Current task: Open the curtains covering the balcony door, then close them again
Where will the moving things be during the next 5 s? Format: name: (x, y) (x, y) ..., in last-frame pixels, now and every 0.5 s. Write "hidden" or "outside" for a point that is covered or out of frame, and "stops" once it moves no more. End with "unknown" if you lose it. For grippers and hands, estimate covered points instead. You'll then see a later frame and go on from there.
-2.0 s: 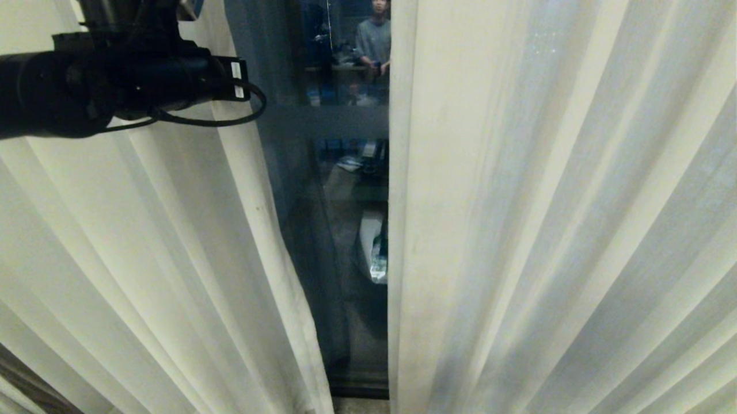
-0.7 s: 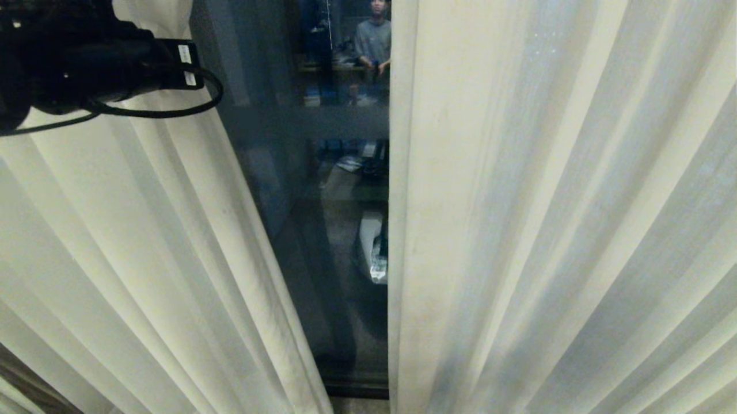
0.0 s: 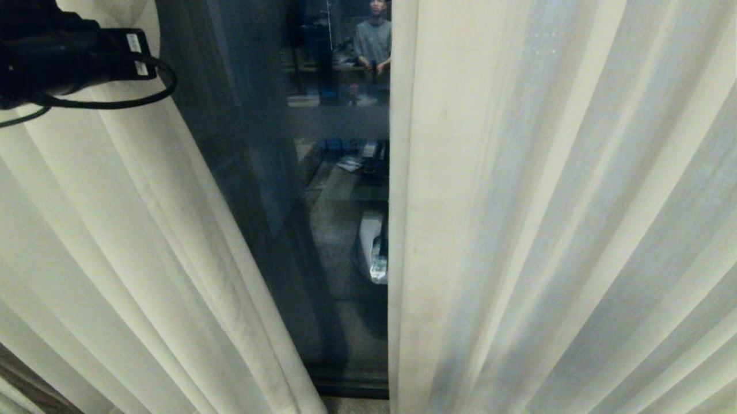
white sheer curtain: (122, 235) (120, 232) (122, 228) (125, 228) (128, 229) (135, 226) (143, 219) (151, 211) (169, 203) (195, 195) (221, 187)
white sheer curtain: (563, 207) (563, 207) (563, 207) (563, 207) (563, 207) (574, 210) (595, 218) (620, 228) (638, 248) (652, 277) (666, 307)
robot's left gripper: (133, 55) (134, 56) (152, 60) (169, 60) (169, 59) (169, 62) (168, 62) (167, 61) stops

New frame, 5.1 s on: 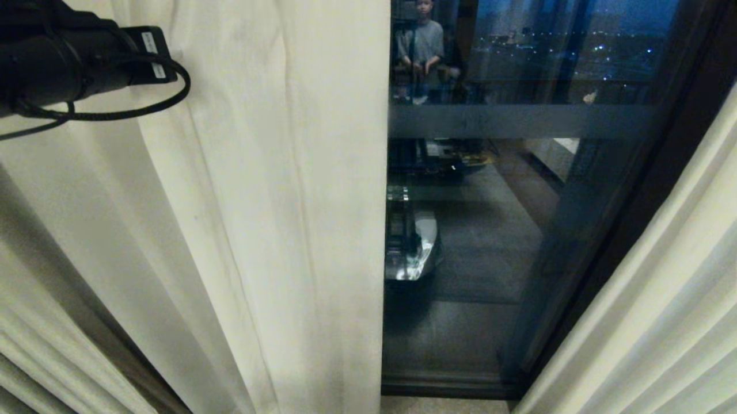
white sheer curtain: (225, 186) (224, 186) (224, 186) (222, 186) (212, 184) (197, 186) (174, 191) (144, 200) (110, 217) (100, 219) (101, 220)
white sheer curtain: (668, 310) (671, 319) (674, 327) stops
robot's left gripper: (163, 59) (164, 64) (166, 66) (157, 57) (67, 15) outside outside outside outside outside outside

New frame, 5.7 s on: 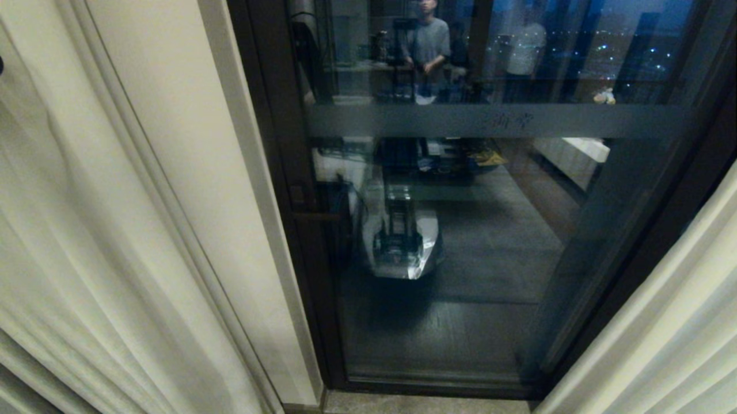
robot's left gripper: outside outside outside outside outside (40, 279) outside outside outside outside outside

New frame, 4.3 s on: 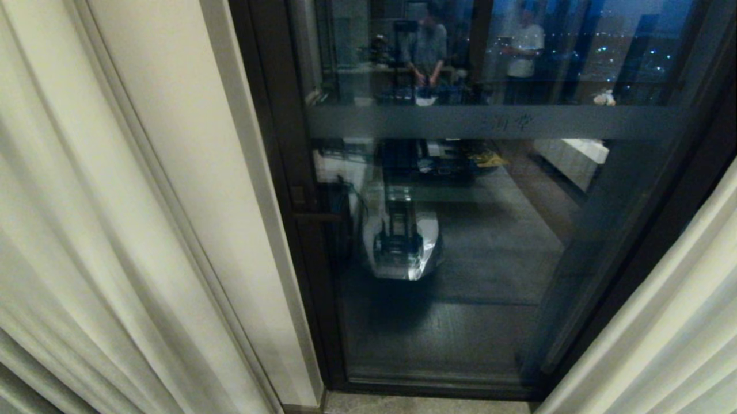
white sheer curtain: (101, 221) (101, 221) (101, 221) (101, 221) (100, 222) (90, 243) (80, 268) (70, 291) (63, 307) (58, 318) (55, 323)
white sheer curtain: (675, 330) (675, 330) (674, 330) (674, 329) (673, 326) (664, 298) (654, 269) (643, 242) (624, 228) (605, 219) (595, 216)

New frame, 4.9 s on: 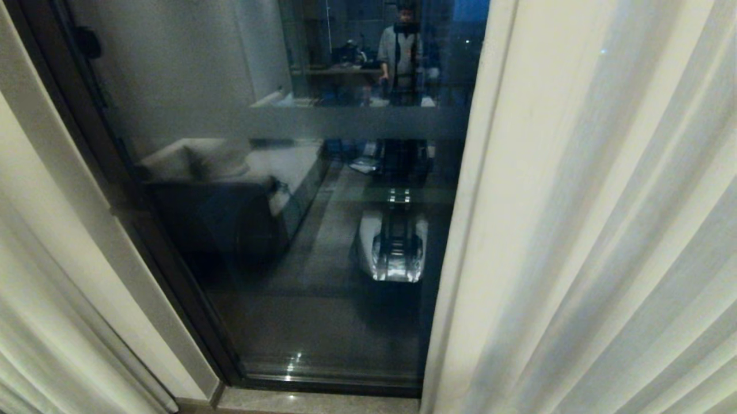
robot's right gripper: outside outside outside outside outside (650, 226) (555, 201) (517, 200) (507, 171) (487, 153) (492, 141)

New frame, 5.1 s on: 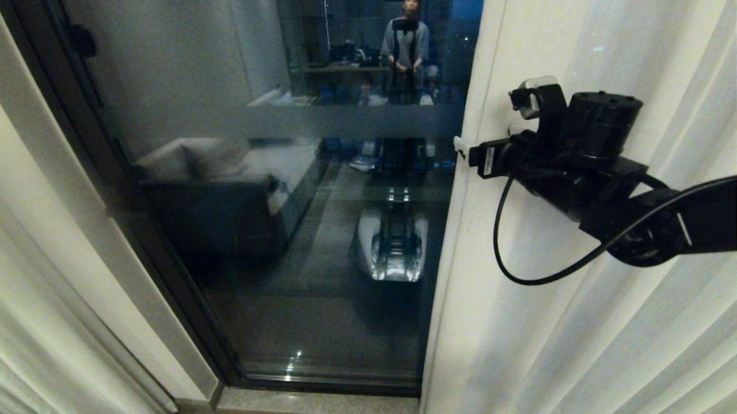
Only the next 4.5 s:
white sheer curtain: (593, 215) (593, 215) (599, 218) (605, 222) (612, 226) (624, 229) (637, 232) (646, 233) stops
robot's right gripper: (491, 141) (493, 128) (498, 121) (508, 115) (570, 108) (665, 118) (701, 129) (711, 127) (714, 132) (717, 132)

